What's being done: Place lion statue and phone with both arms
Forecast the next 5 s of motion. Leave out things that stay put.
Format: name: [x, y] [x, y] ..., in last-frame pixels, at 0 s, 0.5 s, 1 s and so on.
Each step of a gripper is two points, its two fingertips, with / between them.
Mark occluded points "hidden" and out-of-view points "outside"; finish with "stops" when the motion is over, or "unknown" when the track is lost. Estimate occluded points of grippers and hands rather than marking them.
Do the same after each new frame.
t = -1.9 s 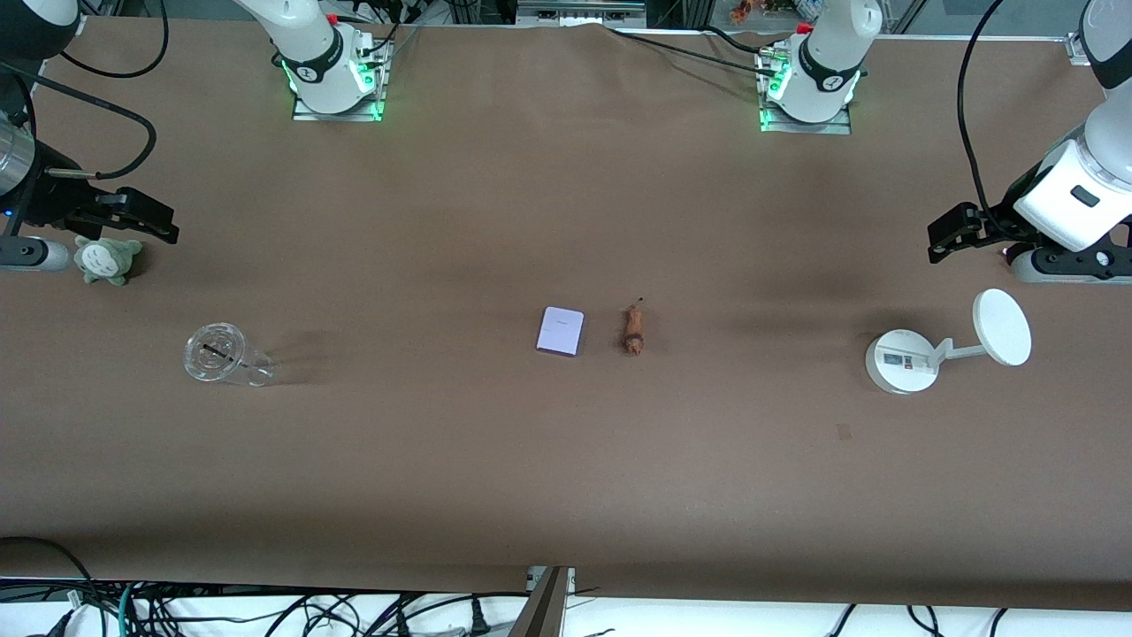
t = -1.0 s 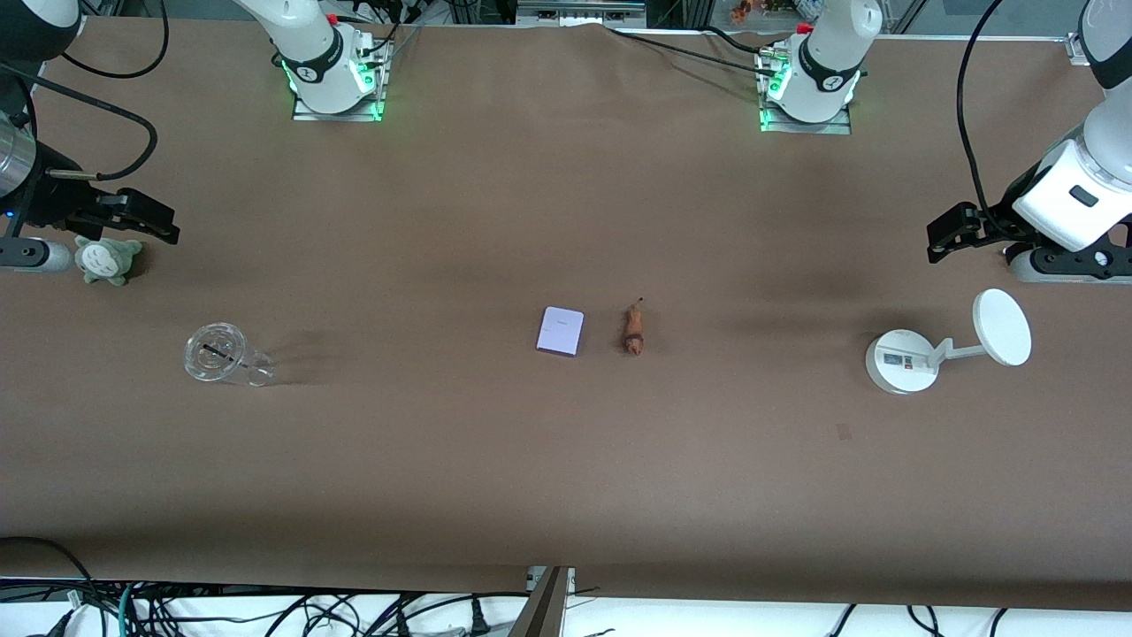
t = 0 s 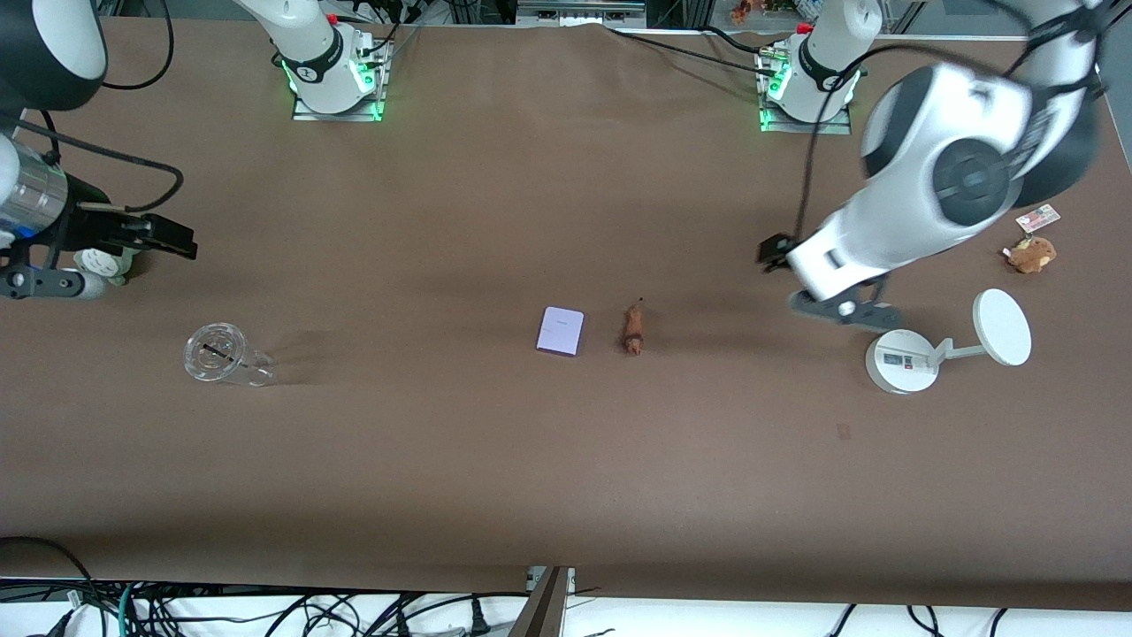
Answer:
brown lion statue: [633, 329] [633, 329] hidden hidden hidden hidden hidden hidden [851, 354] stops
robot's left gripper: [770, 265]/[829, 278] [660, 319]/[712, 328] [622, 330]/[668, 338] [616, 334]/[650, 340] [632, 334]/[650, 337] [761, 360]/[781, 362] [838, 362]/[858, 364] [841, 364]/[860, 365] [833, 365]/[865, 367] [854, 368]/[909, 370] [942, 327]/[1016, 325]
robot's right gripper: [124, 249]/[191, 252] [149, 266]/[213, 269] [208, 305]/[269, 303] [268, 331]/[325, 330] [324, 343]/[378, 346] [427, 337]/[476, 350] [513, 328]/[559, 341] [540, 323]/[585, 334] stops

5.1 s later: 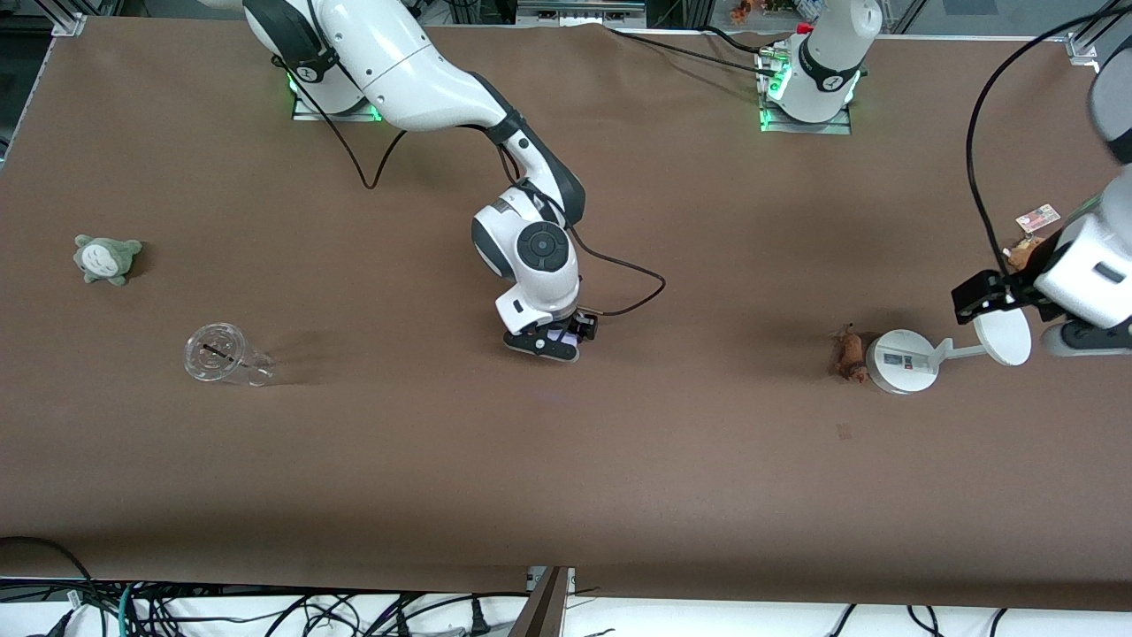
lavender folded phone: [557, 331] [497, 347] [394, 373] [347, 375] stops
robot's left gripper: [958, 318]/[1034, 315] [940, 298]/[1009, 295] [941, 263]/[1011, 259] stops
robot's right gripper: [540, 328]/[579, 338] [499, 356]/[539, 362] [356, 387]/[399, 386] [322, 376]/[363, 375] [321, 373]/[362, 372] [282, 377]/[334, 375] [163, 322]/[227, 319] [99, 259]/[170, 256] [65, 226]/[137, 225] stops

